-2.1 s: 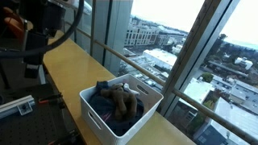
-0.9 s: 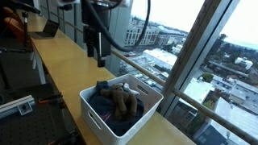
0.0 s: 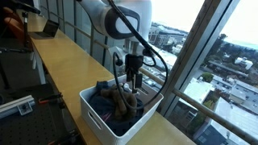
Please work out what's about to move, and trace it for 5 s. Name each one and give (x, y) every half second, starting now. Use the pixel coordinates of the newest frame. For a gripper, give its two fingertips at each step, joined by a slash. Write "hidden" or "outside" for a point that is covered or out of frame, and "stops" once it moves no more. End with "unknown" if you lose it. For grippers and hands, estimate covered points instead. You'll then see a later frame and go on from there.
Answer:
brown plush toy: (120, 100) (120, 96) (121, 83) (121, 71) (109, 66) (96, 62) (91, 70) (87, 83) stops
gripper: (134, 93)/(129, 83) (128, 110)/(125, 99) (124, 107)/(123, 103) (126, 74)/(126, 73) (106, 49)/(105, 48) (97, 61)/(96, 60) (101, 66)/(98, 62) (110, 73)/(105, 67) (125, 98)/(120, 89) (122, 119)/(118, 109) (120, 117)/(117, 111)

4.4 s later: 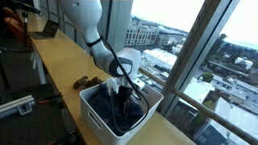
dark blue garment: (116, 109) (115, 108) (114, 108) (116, 97) (121, 61) (105, 24) (88, 8) (81, 20) (83, 45) (85, 65) (86, 78)
pink cloth: (108, 119) (107, 118) (106, 117) (107, 110) (117, 76) (113, 55) (94, 35) (88, 47) (89, 64) hidden hidden
purple patterned garment: hidden hidden hidden (119, 119) (118, 97) (116, 85) (114, 87) stops
gripper: (124, 116)/(119, 106) (120, 119)/(117, 112) (118, 109)/(118, 107) (121, 90)/(121, 90) (125, 53)/(125, 53) (110, 15)/(110, 15) outside (87, 9)/(87, 9) (89, 36)/(89, 36) (95, 43)/(92, 40) (114, 54)/(108, 49)

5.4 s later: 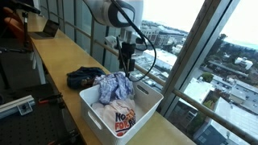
purple patterned garment: (114, 87) (113, 87) (112, 89) (112, 88) (111, 85) (108, 81) (102, 80) stops
peach printed T-shirt: (117, 117) (117, 117) (117, 117) (116, 117) (116, 109) (116, 89) (106, 64) (84, 45) (83, 48) (88, 57) (94, 67)
off-white towel: hidden hidden hidden hidden hidden (122, 100) (120, 95) (119, 99) stops
gripper: (127, 76)/(121, 69) (124, 109)/(120, 98) (119, 121)/(115, 110) (118, 121)/(116, 115) (120, 104)/(120, 104) (122, 71)/(122, 71) (105, 43)/(105, 43) (84, 31)/(84, 31) (83, 33)/(83, 33) (96, 40)/(95, 39) (105, 49)/(100, 46)

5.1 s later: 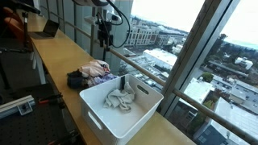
off-white towel: (119, 99) (119, 99) (119, 99) (119, 100) (118, 101) (119, 100) (126, 90) (133, 80) (133, 73) (114, 72) (95, 71)
white sock: (129, 89) (129, 89) (129, 89) hidden hidden hidden hidden hidden (130, 99) stops
gripper: (108, 51)/(102, 47) (126, 75)/(118, 68) (132, 88)/(124, 80) (134, 99)/(127, 90) (127, 106)/(120, 98) (125, 112)/(120, 105) (129, 111)/(128, 109) (143, 94)/(143, 94) (142, 62)/(142, 62) (109, 48)/(109, 48) (91, 57)/(88, 55)

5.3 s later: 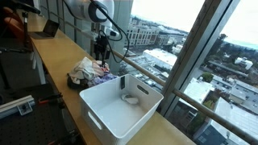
white sock: (130, 99) (130, 99) (130, 99) (130, 99) (130, 99) (130, 100) (136, 94) (140, 72) (120, 55) (95, 59) (95, 66)
gripper: (104, 64)/(98, 61) (130, 76)/(121, 70) (139, 88)/(130, 81) (144, 97)/(135, 89) (141, 104)/(133, 97) (137, 105)/(134, 102) (139, 98)/(138, 98) (142, 73)/(142, 73) (123, 52)/(122, 52) (96, 56)/(94, 55) (94, 55)/(89, 53)

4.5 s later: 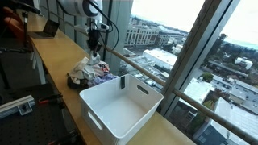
white sock: (94, 59) (95, 67) (96, 67) (96, 67) (96, 68) (96, 72) (98, 74) (98, 72) (95, 64) (101, 52) (122, 55)
gripper: (95, 56)/(93, 56) (94, 55)/(89, 52) (92, 52)/(85, 49) (95, 59)/(87, 56) (103, 69)/(96, 65) (101, 77)/(94, 73) (102, 81)/(96, 76) (101, 78)/(98, 75) (99, 67)/(98, 67) (106, 52)/(105, 51) (130, 55)/(129, 55)

